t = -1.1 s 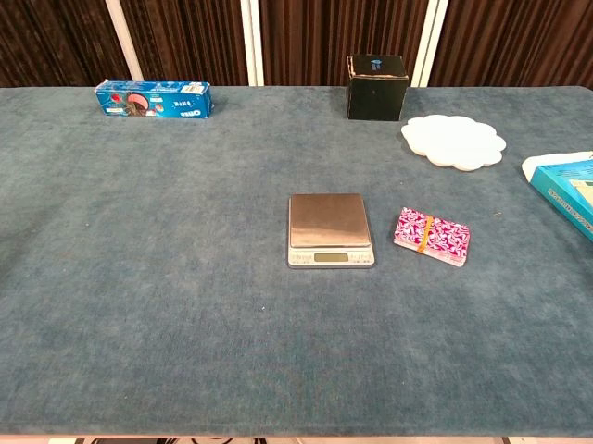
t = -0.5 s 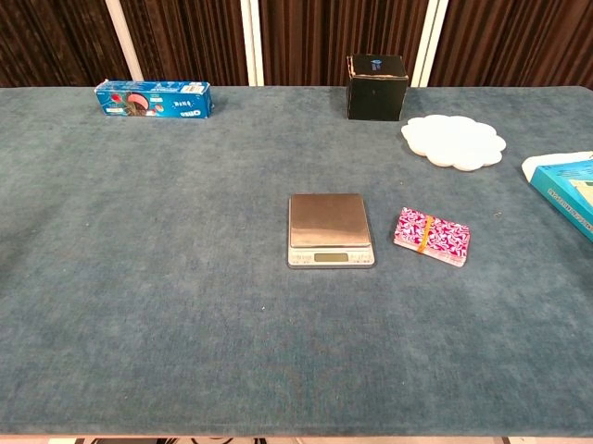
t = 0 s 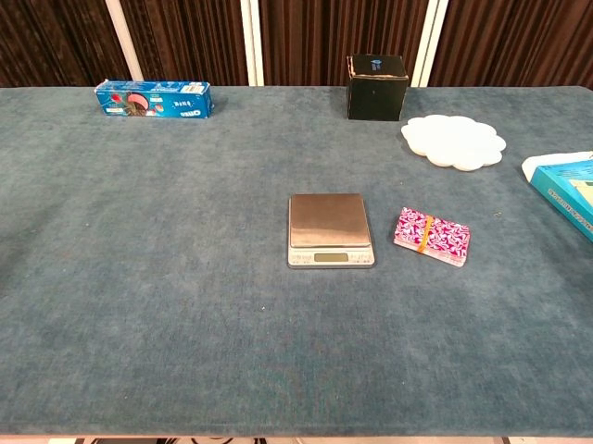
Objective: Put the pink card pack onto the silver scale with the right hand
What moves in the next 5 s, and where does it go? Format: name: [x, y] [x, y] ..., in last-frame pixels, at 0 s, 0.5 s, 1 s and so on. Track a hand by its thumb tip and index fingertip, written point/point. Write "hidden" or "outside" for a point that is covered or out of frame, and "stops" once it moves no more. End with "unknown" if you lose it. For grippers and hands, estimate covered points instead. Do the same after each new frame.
pink card pack: [432, 237] [432, 237] [432, 237] [432, 237] [432, 237] [432, 237] [421, 222] [388, 204] [342, 190] [336, 202] [316, 208]
five-fingered robot hand: outside [591, 208]/[573, 136] [464, 271]/[444, 192] [435, 257]/[424, 193] [430, 261]/[420, 209] [431, 259]/[423, 216] [420, 243]/[415, 201] [387, 224]/[380, 183] [343, 210]/[334, 170] [342, 221]/[327, 185] [322, 228]/[308, 191]

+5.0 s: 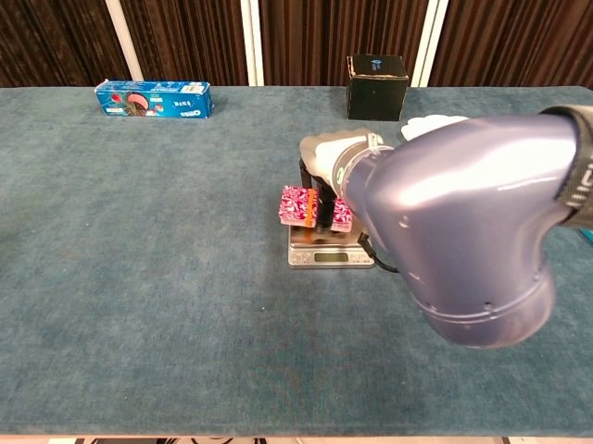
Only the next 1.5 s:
five-fingered robot hand: [322, 228]/[308, 191] [314, 217]/[294, 149] [371, 153]/[365, 72] [458, 92]/[474, 2]

